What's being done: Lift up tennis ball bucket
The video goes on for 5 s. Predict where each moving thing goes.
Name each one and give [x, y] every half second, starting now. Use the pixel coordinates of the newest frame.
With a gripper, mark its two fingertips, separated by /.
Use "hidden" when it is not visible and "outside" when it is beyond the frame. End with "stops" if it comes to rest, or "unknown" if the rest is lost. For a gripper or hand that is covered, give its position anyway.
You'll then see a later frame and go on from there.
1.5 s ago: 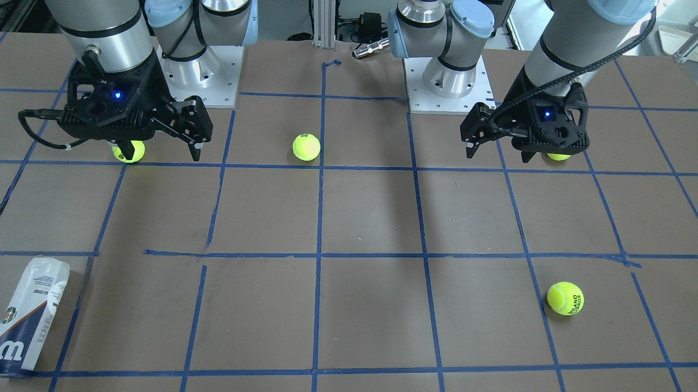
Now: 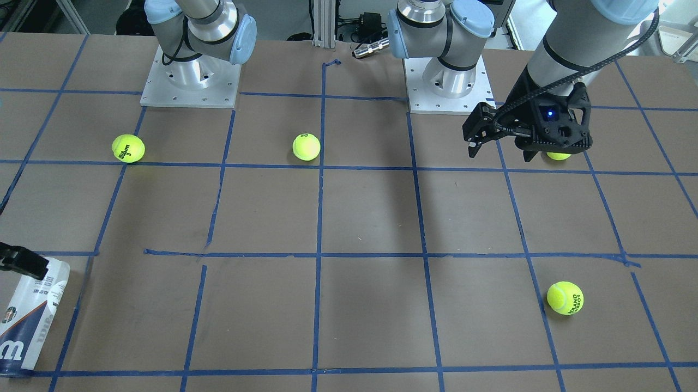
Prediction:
white and blue tennis ball can: [32, 317] [32, 317] [32, 317] [32, 316] [32, 315] [32, 314] [86, 312] [162, 309] [238, 307] [291, 296] [331, 280]
robot's left gripper: [523, 158]/[472, 155] [522, 156]/[472, 153] [523, 156]/[473, 152] [522, 152]/[471, 149] [521, 145]/[470, 141] [520, 138]/[469, 134] [520, 134]/[469, 130] [521, 130]/[469, 125] [542, 128]/[491, 126] [580, 131]/[529, 131] [590, 132]/[539, 131]
robot's right gripper: [42, 272]/outside [34, 320]/outside [44, 328]/outside [49, 326]/[6, 318] [52, 323]/[12, 317] [50, 319]/[18, 315] [63, 316]/[27, 316] [135, 299]/[101, 314] [247, 297]/[224, 325] [325, 271]/[315, 301] [360, 254]/[356, 283]

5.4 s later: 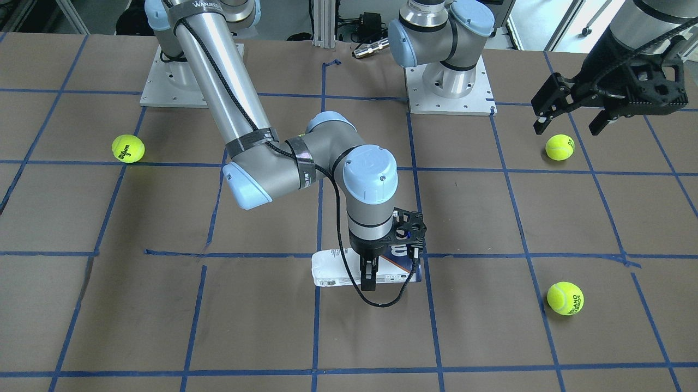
white and blue tennis ball can: [365, 267] [368, 267] [369, 267] [369, 267] [369, 267] [369, 267] [369, 267] [369, 267] [369, 267] [371, 272] [375, 280]
robot's left gripper: [589, 132]/[538, 132] [588, 133]/[537, 132] [590, 134]/[539, 132] [587, 136]/[537, 134] [556, 163]/[511, 155] [503, 219]/[467, 207] [473, 249]/[443, 236] [440, 261]/[412, 248] [424, 265]/[398, 252] [415, 266]/[390, 253] [404, 265]/[390, 258]
robot's right gripper: [370, 256]/[368, 283] [369, 250]/[366, 283] [371, 244]/[367, 280] [358, 217]/[351, 255] [299, 198]/[276, 241] [219, 162]/[174, 200] [193, 139]/[131, 159] [182, 146]/[119, 148] [172, 145]/[112, 139] stops

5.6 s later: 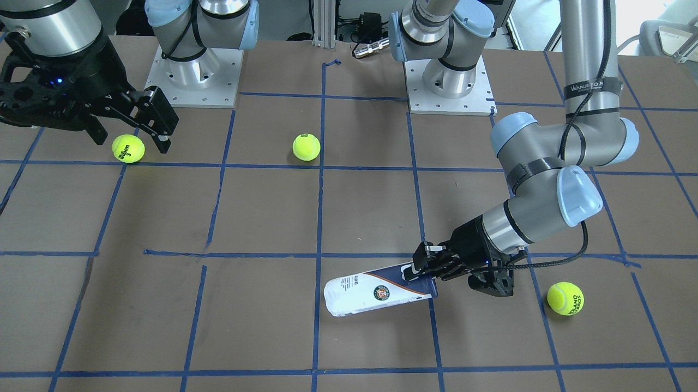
white and blue tennis ball can: [380, 290] [388, 289] [396, 288] [399, 286] [397, 284] stops
robot's left gripper: [410, 278]/[406, 277] [413, 283]/[413, 283] [405, 275]/[405, 275] [392, 266]/[392, 266] [397, 264]/[376, 262] [403, 247]/[354, 247] [436, 226]/[381, 221] [521, 206]/[463, 204] [556, 190]/[502, 193] [544, 172]/[491, 174] [538, 168]/[486, 169]

